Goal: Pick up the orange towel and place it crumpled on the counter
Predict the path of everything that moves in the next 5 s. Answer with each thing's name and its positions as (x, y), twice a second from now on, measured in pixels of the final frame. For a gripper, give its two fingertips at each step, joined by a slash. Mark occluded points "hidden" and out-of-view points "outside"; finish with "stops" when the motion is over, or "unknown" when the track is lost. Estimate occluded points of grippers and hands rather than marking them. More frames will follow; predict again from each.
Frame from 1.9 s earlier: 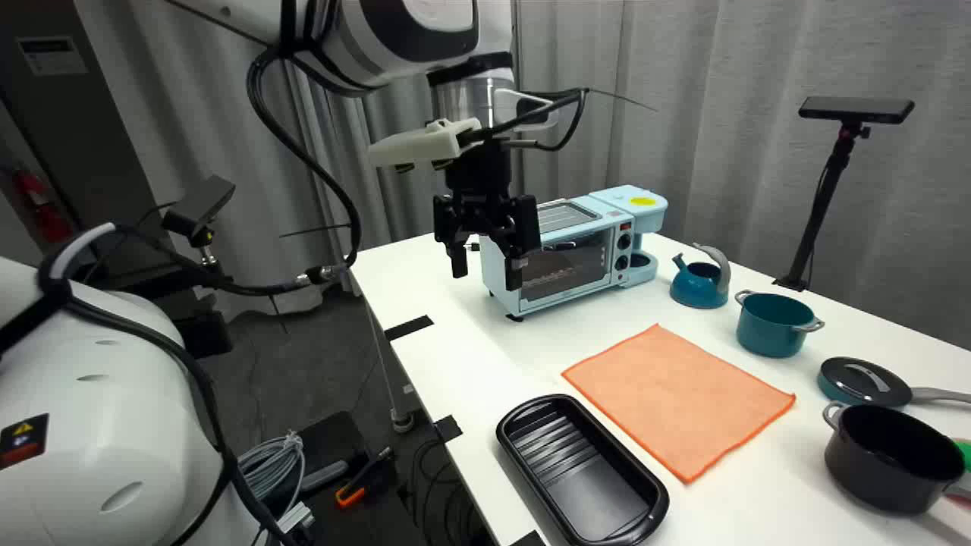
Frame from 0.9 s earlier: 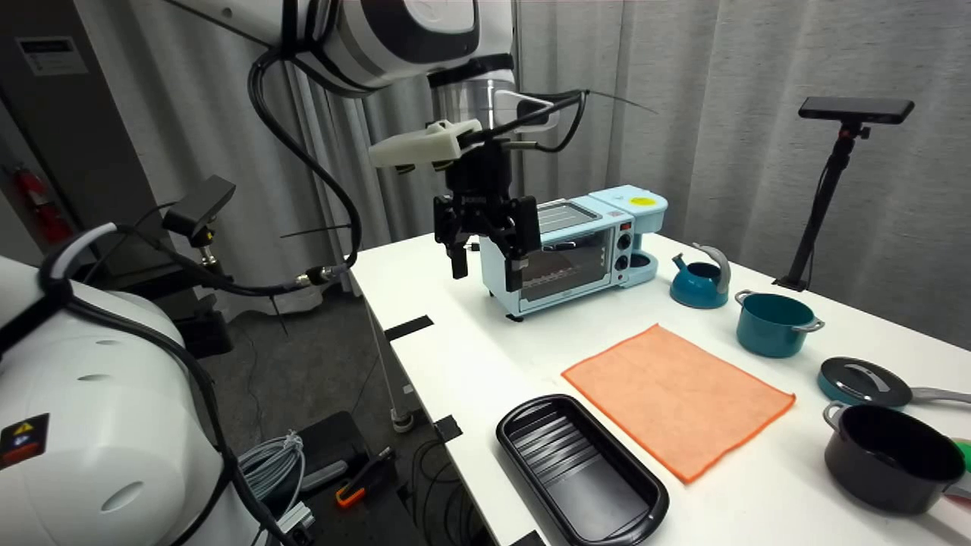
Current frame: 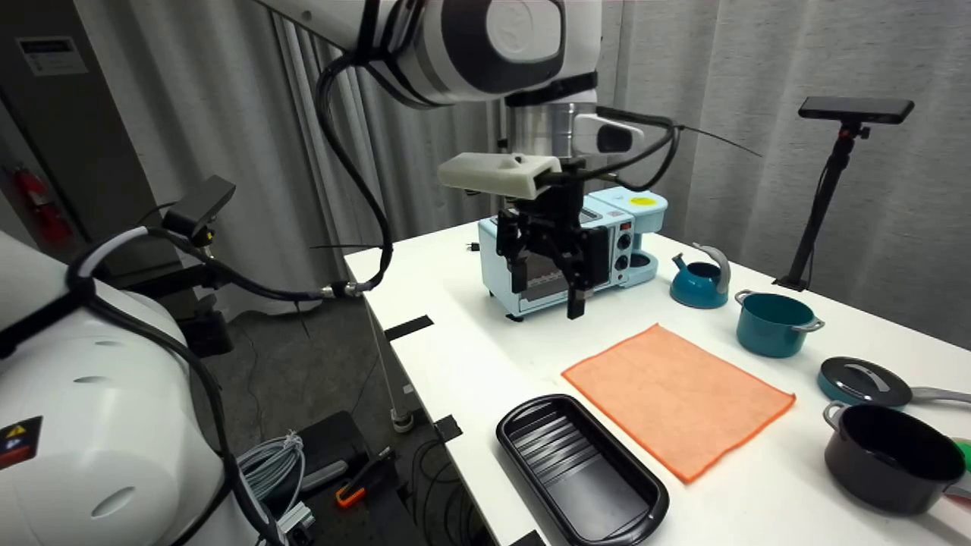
orange towel: (678, 397) (678, 397) (678, 397) (678, 397) (678, 397) (678, 397) (678, 397) (676, 393) (675, 388) (674, 379) (683, 367)
gripper: (575, 315)/(523, 293) (629, 333)/(580, 301) (654, 364)/(612, 327) (664, 406)/(628, 364) (667, 442)/(637, 396) (692, 476)/(662, 425) (698, 499)/(670, 446) (681, 472)/(666, 445) (667, 442)/(664, 436) (668, 421)/(665, 416) (688, 369)/(684, 364)

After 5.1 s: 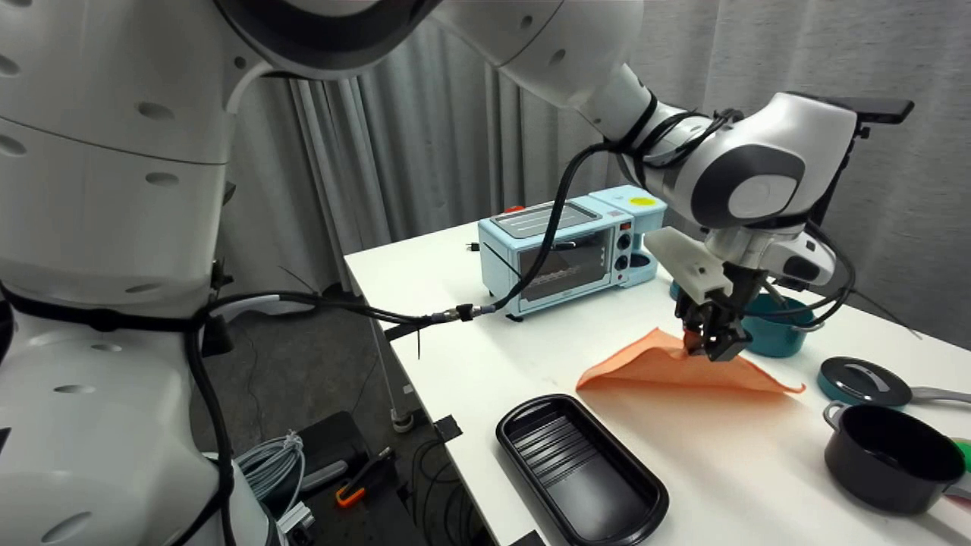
orange towel: (684, 365) (706, 348) (718, 352) (743, 344) (754, 335) (794, 317) (747, 277) (689, 327) (665, 357) (672, 358) (679, 359)
gripper: (693, 360)/(689, 355) (722, 319)/(718, 314) (740, 312)/(737, 307) (764, 297)/(761, 292) (779, 280)/(777, 275) (812, 252)/(809, 247) (762, 195)/(759, 190) (660, 291)/(659, 286) (644, 330)/(643, 326) (678, 323)/(677, 319) (705, 332)/(701, 319)

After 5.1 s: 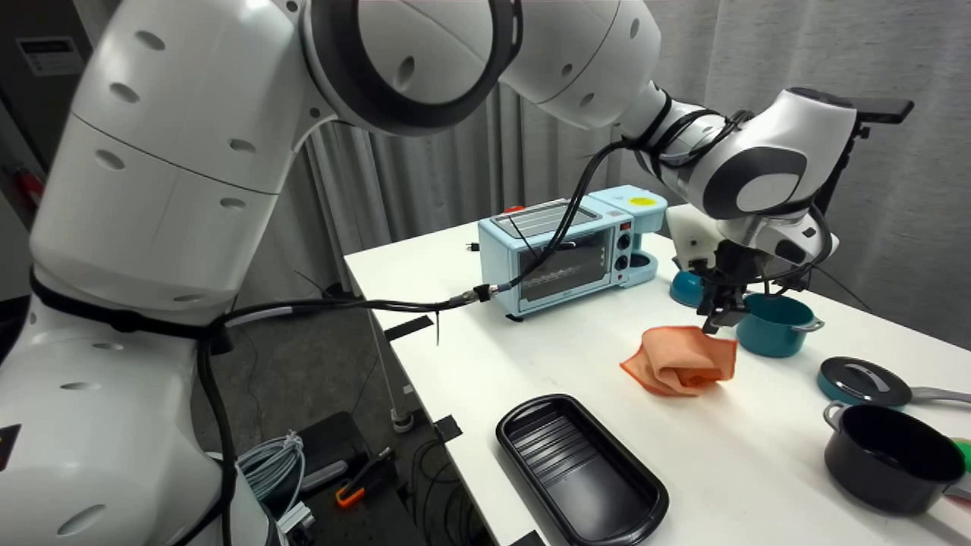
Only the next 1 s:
gripper: (709, 334)/(704, 318) (729, 335)/(716, 299) (717, 330)/(706, 293)

